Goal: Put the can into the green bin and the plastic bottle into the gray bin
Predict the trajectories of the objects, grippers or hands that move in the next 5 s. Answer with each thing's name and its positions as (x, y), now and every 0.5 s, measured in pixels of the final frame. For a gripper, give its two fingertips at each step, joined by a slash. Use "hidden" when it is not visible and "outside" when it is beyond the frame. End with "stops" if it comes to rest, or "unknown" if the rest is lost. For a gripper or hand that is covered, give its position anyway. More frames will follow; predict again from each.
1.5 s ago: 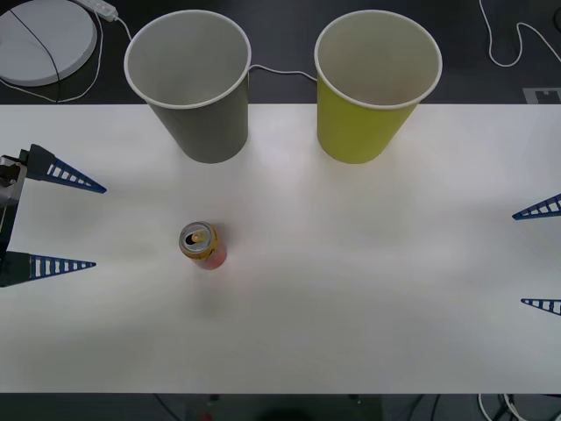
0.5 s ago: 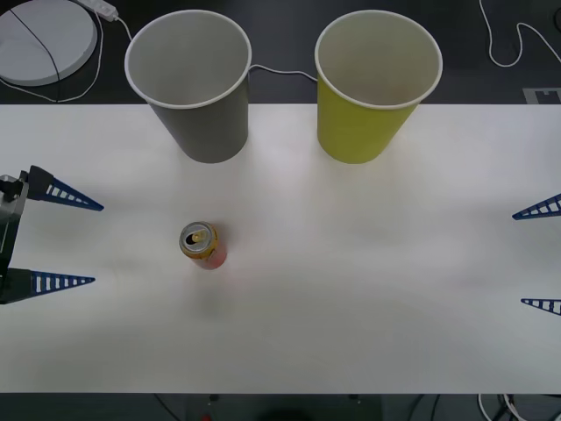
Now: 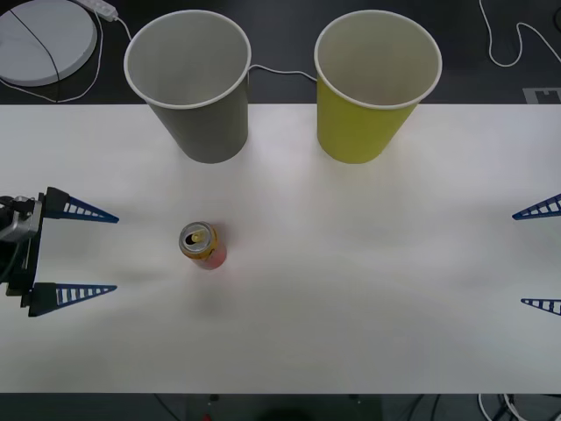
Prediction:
red and orange drink can: (202, 246) (202, 246) (202, 246) (202, 246) (202, 246) (202, 246) (202, 246) (202, 246) (201, 244) (197, 237) (190, 230)
robot's left gripper: (114, 287)/(117, 224) (132, 291)/(130, 231) (154, 293)/(146, 237) (170, 297)/(158, 243) (185, 289)/(167, 239) (202, 281)/(180, 233) (223, 275)/(200, 227) (238, 267)/(215, 220) (234, 255)/(221, 228) (227, 245)/(222, 234) (211, 233)/(206, 222)

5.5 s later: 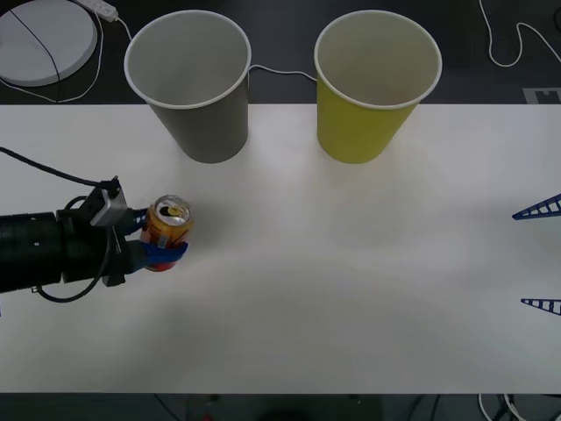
red and orange drink can: (167, 233) (142, 232) (181, 173) (224, 109) (302, 60) (378, 14) (400, 2) (400, 13) (390, 50) (374, 99) (372, 95)
robot's left gripper: (187, 239)/(182, 226) (162, 242)/(157, 228) (189, 176)/(183, 160) (240, 126)/(233, 110) (325, 71)/(318, 57) (391, 26)/(380, 14) (417, 9)/outside (419, 8)/outside (442, 19)/outside outside (327, 9)/outside

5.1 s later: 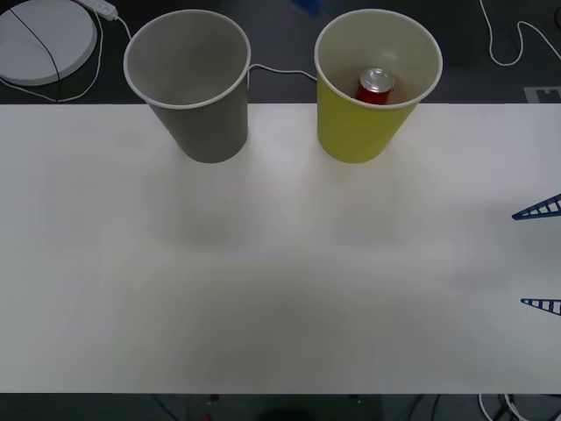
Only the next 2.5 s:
robot's left gripper: (311, 10)/outside (200, 43)/(175, 7) (137, 161)/(133, 99) (122, 232)/(133, 160) (115, 265)/(129, 192) (105, 272)/(117, 201)

